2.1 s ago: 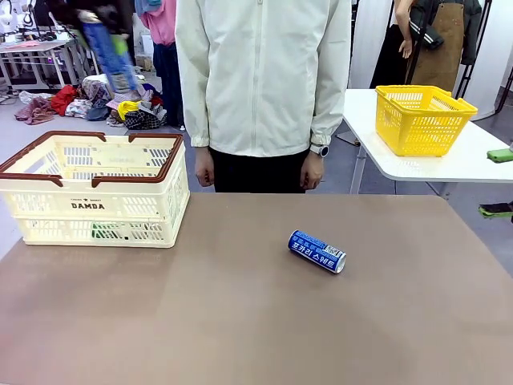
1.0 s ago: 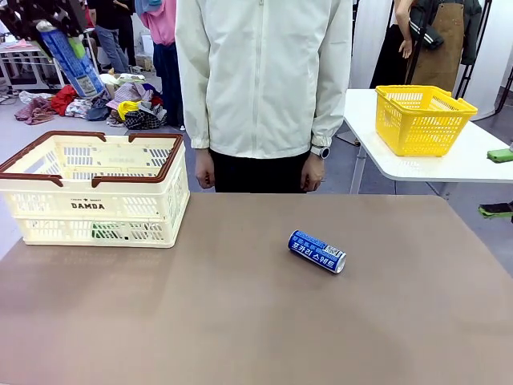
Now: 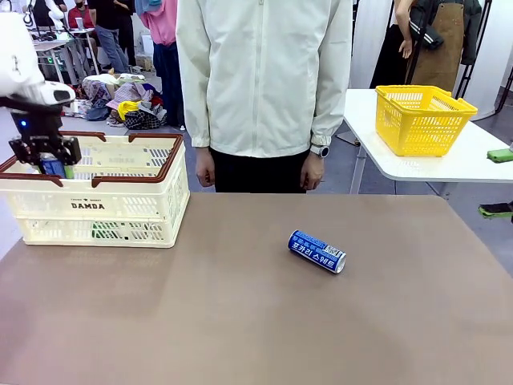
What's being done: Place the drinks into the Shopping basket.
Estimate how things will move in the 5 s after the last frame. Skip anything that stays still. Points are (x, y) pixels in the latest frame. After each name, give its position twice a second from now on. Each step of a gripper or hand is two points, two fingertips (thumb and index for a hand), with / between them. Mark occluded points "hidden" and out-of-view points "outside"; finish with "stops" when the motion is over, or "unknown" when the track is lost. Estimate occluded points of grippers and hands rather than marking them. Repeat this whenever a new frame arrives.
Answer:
blue Pocari Sweat can: (63, 183) (75, 196) (83, 200) stops
hand on the left: (213, 183)/(208, 185) (213, 183)/(208, 185) (213, 183)/(208, 185) (213, 183)/(208, 185) (212, 181)/(208, 184) (208, 176)/(204, 179) (207, 171)/(203, 175) (206, 170)/(202, 173) (208, 171)/(204, 175) stops
hand on the right: (301, 186)/(306, 188) (301, 186)/(306, 188) (302, 186)/(306, 188) (302, 186)/(307, 187) (301, 184)/(305, 186) (295, 179)/(300, 181) (293, 175)/(298, 178) (293, 175)/(298, 178) (296, 176)/(301, 178) stops
robot's left gripper: (69, 177)/(47, 176) (82, 192)/(62, 192) (91, 196)/(72, 195) (96, 190)/(67, 189) (91, 167)/(58, 166) (69, 98)/(44, 114) (15, 143)/(25, 169) (17, 149)/(28, 175) stops

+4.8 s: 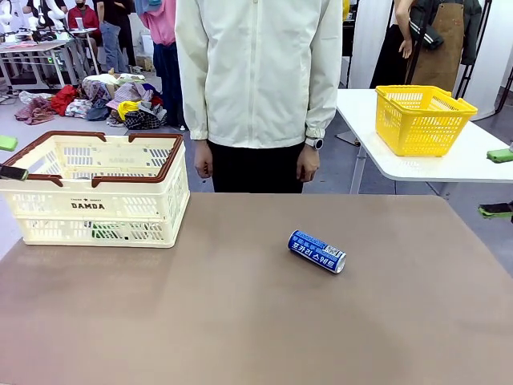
robot's left gripper: (15, 149)/(27, 175) (72, 127)/(70, 145) (262, 177)/(226, 180) (290, 216)/(252, 217) (291, 214)/(253, 215) (294, 215)/(257, 213) (336, 239)/(314, 216) (331, 248)/(335, 222) (292, 243)/(314, 223) (296, 244)/(317, 223) (300, 255)/(320, 234)

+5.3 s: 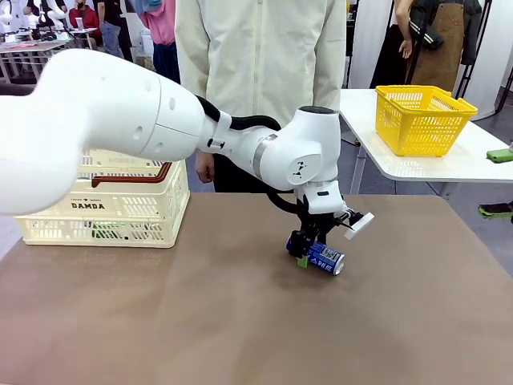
blue Pocari Sweat can: (316, 253) (317, 252) (316, 249) (316, 247) (315, 244) (315, 194) (316, 192) (292, 156) (230, 111) (171, 125) (111, 139)
robot's left gripper: (303, 265)/(323, 246) (306, 271)/(324, 252) (305, 269)/(322, 251) (309, 267)/(319, 255) (309, 258)/(318, 246) (313, 208)/(319, 196) (313, 215)/(319, 203) (305, 178)/(305, 165) (198, 98)/(186, 90) (95, 126)/(72, 127) (110, 151)/(87, 155)

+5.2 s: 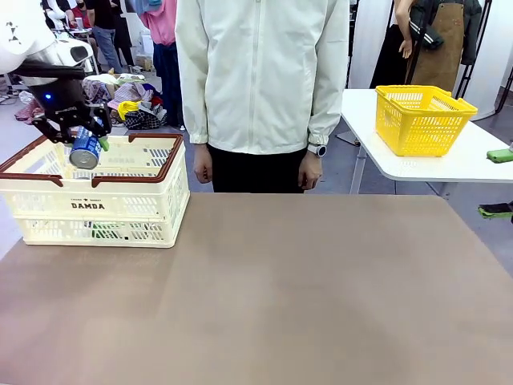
blue Pocari Sweat can: (87, 144) (100, 144) (110, 162) (117, 190) (119, 195) (120, 194) (128, 202) (139, 215) stops
robot's left gripper: (106, 150)/(83, 154) (116, 149)/(95, 152) (126, 165)/(107, 167) (129, 196)/(111, 198) (132, 191)/(114, 192) (131, 191)/(113, 191) (135, 189)/(109, 189) (134, 181)/(104, 182) (119, 149)/(88, 151) (45, 146)/(13, 153) outside

